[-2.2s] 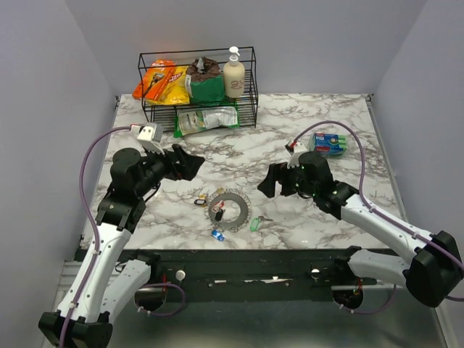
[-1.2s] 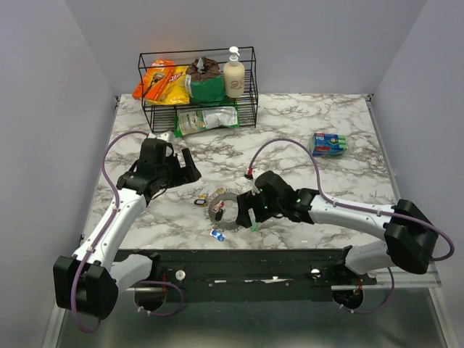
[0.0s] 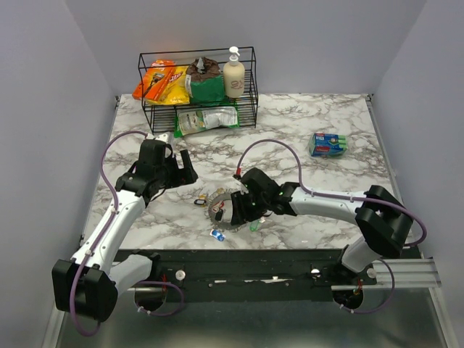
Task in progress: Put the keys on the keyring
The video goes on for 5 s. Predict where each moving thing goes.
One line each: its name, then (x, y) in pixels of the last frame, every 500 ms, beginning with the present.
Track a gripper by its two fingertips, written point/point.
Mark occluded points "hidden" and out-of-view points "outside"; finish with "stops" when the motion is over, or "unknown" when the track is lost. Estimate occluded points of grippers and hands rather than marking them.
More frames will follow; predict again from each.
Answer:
robot's left gripper: (174, 180)/(196, 175) (175, 180)/(197, 176) (175, 179)/(197, 174) (175, 178)/(197, 174) (175, 178)/(197, 174) (175, 178)/(197, 174) (175, 178)/(197, 174) (173, 178)/(195, 174) (172, 173)/(194, 170) (172, 162)/(195, 160) (183, 153)/(204, 157)
robot's right gripper: (231, 223)/(240, 220) (236, 226)/(242, 224) (237, 225)/(241, 223) (237, 225)/(241, 224) (238, 227)/(242, 226) (239, 227)/(242, 227) (240, 228)/(241, 228) (241, 225)/(241, 225) (239, 213)/(239, 213) (243, 200)/(243, 200) (239, 201)/(239, 201)

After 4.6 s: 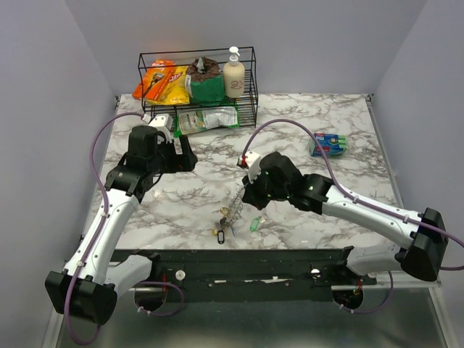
large metal keyring disc with keys: (233, 210) (228, 211) (221, 210) (221, 211) (220, 211) (220, 208) (219, 207) (219, 207) (221, 205) (227, 204) (229, 196)
robot's left gripper: (173, 159)/(196, 158) (186, 151)/(206, 158) (197, 151)/(213, 164) (206, 155)/(216, 176) (213, 163)/(217, 185) (216, 173)/(216, 193) (226, 181)/(225, 196) (230, 182)/(230, 190) (231, 185)/(231, 185) (231, 180)/(231, 180) (231, 179)/(231, 179)
robot's right gripper: (243, 199)/(243, 199) (237, 202)/(237, 202) (230, 199)/(230, 199) (233, 197)/(233, 197) (232, 194)/(232, 194) (231, 190)/(231, 190) (230, 189)/(230, 189) (230, 190)/(230, 190) (231, 189)/(231, 189) (232, 184)/(232, 183) (247, 183)/(251, 156)

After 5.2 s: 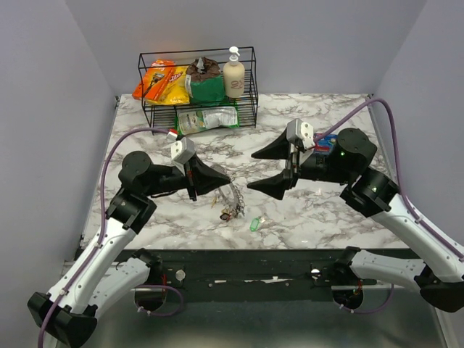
large metal keyring disc with keys: (228, 191) (233, 191) (236, 203) (231, 196) (234, 201) (227, 205) (228, 208) (234, 210) stops
robot's left gripper: (231, 179)/(231, 179) (232, 182)/(232, 182) (232, 186)/(232, 186) (232, 187)/(232, 187) (232, 187)/(232, 187) (230, 195)/(230, 195) stops
robot's right gripper: (247, 184)/(251, 156) (242, 194)/(241, 170) (237, 193)/(236, 179) (235, 192)/(234, 184) (235, 194)/(234, 184) (243, 196)/(240, 178) (243, 205)/(237, 188) (240, 203)/(235, 189) (237, 197)/(235, 191) (235, 193)/(235, 193) (236, 190)/(236, 190)

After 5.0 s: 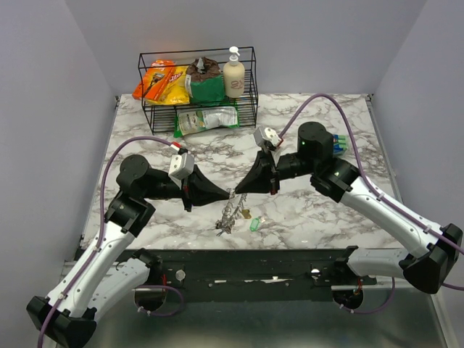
robot's left gripper: (230, 196)/(230, 196) (230, 195)/(230, 195) (228, 203)/(228, 203) (228, 199)/(228, 199) (229, 199)/(229, 199) (230, 197)/(230, 197) (230, 196)/(230, 196) (231, 188)/(231, 199) (231, 196)/(231, 206) (232, 195)/(231, 204) (233, 192)/(233, 199)
robot's right gripper: (235, 190)/(235, 190) (232, 192)/(231, 179) (235, 198)/(237, 182) (235, 210)/(232, 195) (234, 211)/(231, 197) (231, 203)/(230, 202) (230, 200)/(230, 200) (232, 200)/(232, 200) stops

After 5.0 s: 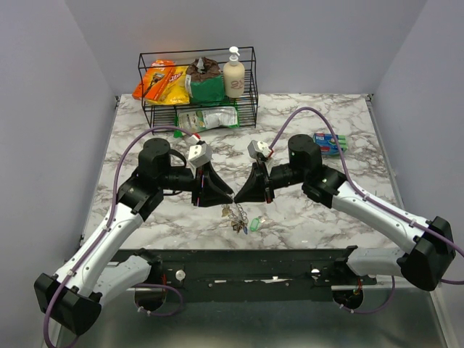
large metal keyring disc with keys: (233, 207) (233, 207) (235, 208) (235, 210) (230, 212) (229, 207) (217, 210) (221, 211) (220, 215) stops
robot's left gripper: (233, 192)/(233, 200) (235, 195)/(235, 201) (235, 197)/(235, 197) (235, 198)/(235, 198) (231, 202)/(231, 202) (226, 198)/(226, 198) (218, 200)/(218, 200) (221, 202)/(221, 202) (220, 207)/(220, 207) stops
robot's right gripper: (234, 200)/(234, 200) (234, 200)/(234, 200) (234, 200)/(234, 200) (235, 200)/(235, 200) (237, 202)/(235, 181) (239, 201)/(239, 175) (237, 188)/(246, 167) (240, 188)/(255, 176) (252, 216)/(269, 207) (255, 216)/(268, 207) (255, 218)/(264, 210)

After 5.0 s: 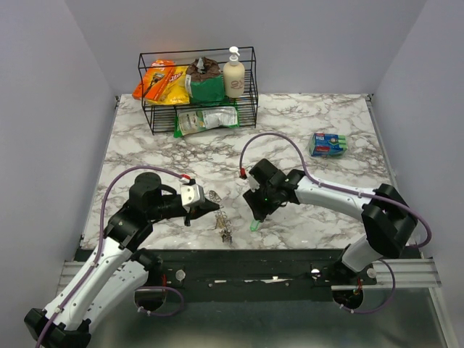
key with green tag: (257, 223) (257, 223) (257, 222) (256, 222) (256, 221) (256, 221) (256, 220) (255, 217) (252, 211) (251, 200) (249, 205)
robot's right gripper: (255, 218)/(264, 210) (256, 221)/(263, 214) (257, 219)/(259, 216) (257, 217)/(257, 217) (256, 217)/(258, 216) (257, 218)/(258, 216) (257, 218)/(258, 217) (258, 218)/(258, 218) (256, 209)/(256, 209) (255, 197)/(255, 197) (252, 200)/(252, 200)

